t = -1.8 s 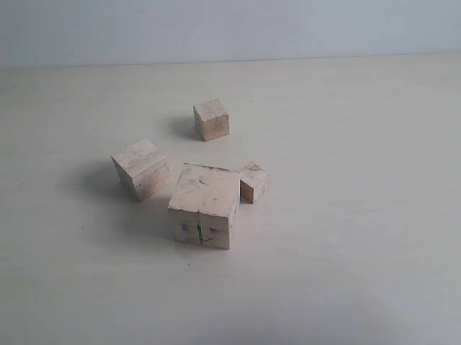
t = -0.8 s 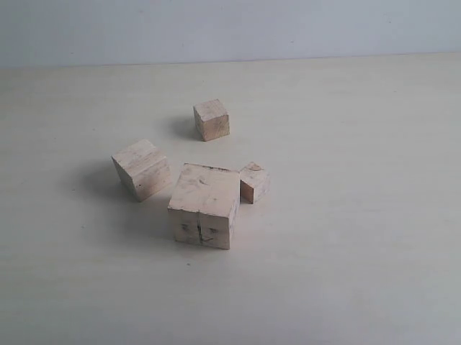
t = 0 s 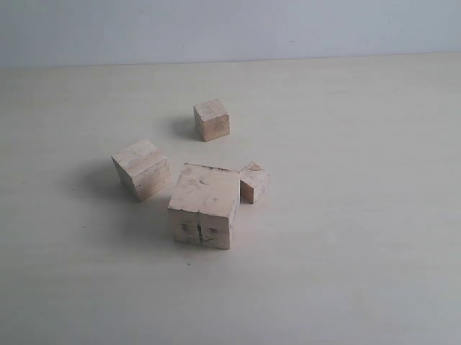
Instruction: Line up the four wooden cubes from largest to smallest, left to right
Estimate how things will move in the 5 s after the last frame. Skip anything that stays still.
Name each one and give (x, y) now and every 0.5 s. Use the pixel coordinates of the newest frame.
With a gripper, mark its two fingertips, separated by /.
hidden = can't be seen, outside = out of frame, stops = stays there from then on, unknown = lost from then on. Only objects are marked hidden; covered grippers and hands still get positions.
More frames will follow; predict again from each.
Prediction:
largest wooden cube: (205, 206) (205, 206) (205, 206) (205, 206) (207, 210) (210, 213) (212, 216) (212, 216) (210, 218) stops
robot's right gripper: outside (393, 110)/(393, 110) (297, 80)/(310, 75) (204, 201)/(225, 150) (193, 210)/(215, 166) (184, 211)/(211, 170) (183, 170)/(234, 149) (183, 197)/(237, 166) (182, 224)/(233, 190) (185, 241)/(233, 205) (187, 239)/(232, 204)

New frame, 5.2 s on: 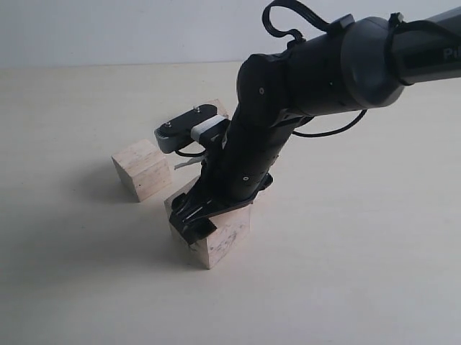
largest wooden cube: (208, 219) (207, 218) (185, 195) (109, 128) (64, 184) (82, 177) (101, 178) (110, 179) (114, 179) (117, 178) (120, 178)
second-largest wooden cube: (142, 170) (142, 170) (142, 170) (142, 170) (143, 169) (148, 166) (163, 164) (168, 164) stops
robot's right gripper: (187, 239)/(232, 204) (187, 238)/(231, 203) (172, 219)/(219, 189) (86, 134)/(133, 98) (46, 212)/(67, 157) (62, 194)/(82, 147) (98, 191)/(115, 150) (101, 194)/(117, 152) (108, 196)/(122, 153) (119, 194)/(130, 151) (111, 184)/(126, 132)

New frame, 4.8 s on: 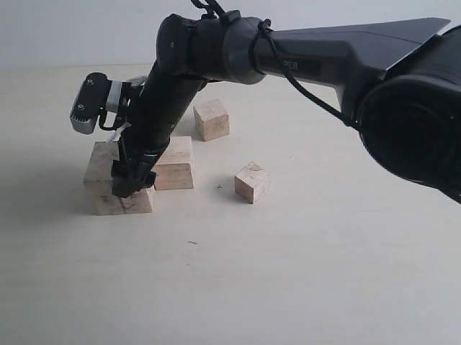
second-largest wooden cube: (171, 163) (171, 163) (171, 163) (171, 163) (178, 172) (179, 179) (173, 181) (167, 183) stops
robot's right gripper: (118, 192)/(130, 149) (94, 164)/(115, 110) (156, 123)/(174, 72) (166, 171)/(177, 127) (189, 185)/(191, 157) (174, 192)/(178, 164) (169, 193)/(173, 165) (167, 194)/(175, 164) (181, 160)/(197, 122) (188, 90)/(228, 71) (196, 122)/(234, 105)

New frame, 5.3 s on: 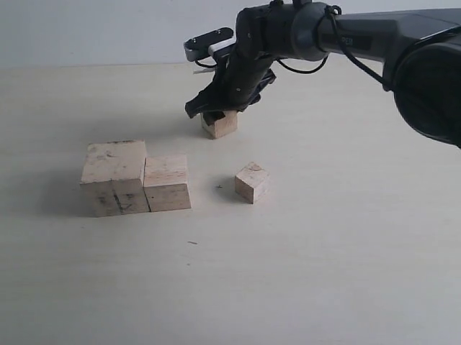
second-smallest wooden cube: (219, 119) (202, 135) (214, 167) (216, 183) (209, 182) (205, 180) stops
robot's right gripper: (208, 120)/(234, 109) (204, 141)/(212, 119) (219, 170)/(222, 148) (220, 192)/(222, 170) (214, 190)/(212, 166) (210, 191)/(207, 166) (210, 199)/(209, 166) (229, 160)/(240, 127) (248, 167)/(262, 136) (251, 194)/(261, 162) (253, 202)/(260, 174)

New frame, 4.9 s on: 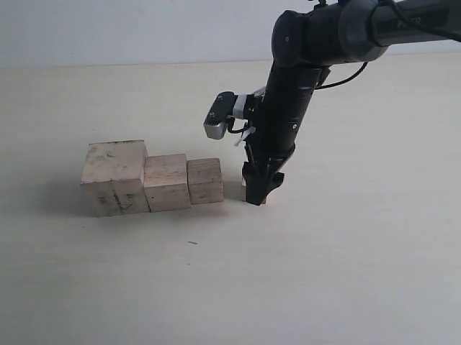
largest wooden cube: (115, 178) (115, 178) (115, 178) (114, 178) (112, 178) (110, 178) (107, 178) stops
second-largest wooden cube: (167, 183) (167, 183) (167, 183) (166, 183) (164, 183) (162, 183) (159, 183) stops
second-smallest wooden cube: (205, 180) (205, 180) (204, 180) (203, 181) (202, 181) (200, 181) (198, 182) stops
smallest wooden cube: (254, 185) (246, 174) (238, 178) (233, 184) (231, 182) (230, 182) (228, 182) stops
robot's right gripper: (252, 202)/(260, 174) (251, 192)/(257, 171) (243, 192)/(241, 170) (238, 195)/(233, 172) (239, 195)/(235, 172) (241, 194)/(239, 171) (231, 194)/(227, 171) (225, 203)/(226, 166) (254, 185)/(264, 148) (266, 144)/(275, 135) (260, 79)/(260, 79)

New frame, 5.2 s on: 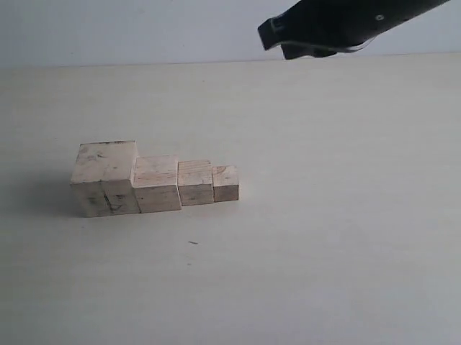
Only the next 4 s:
robot's right gripper: (284, 51)/(285, 51) outside outside outside outside outside outside stops

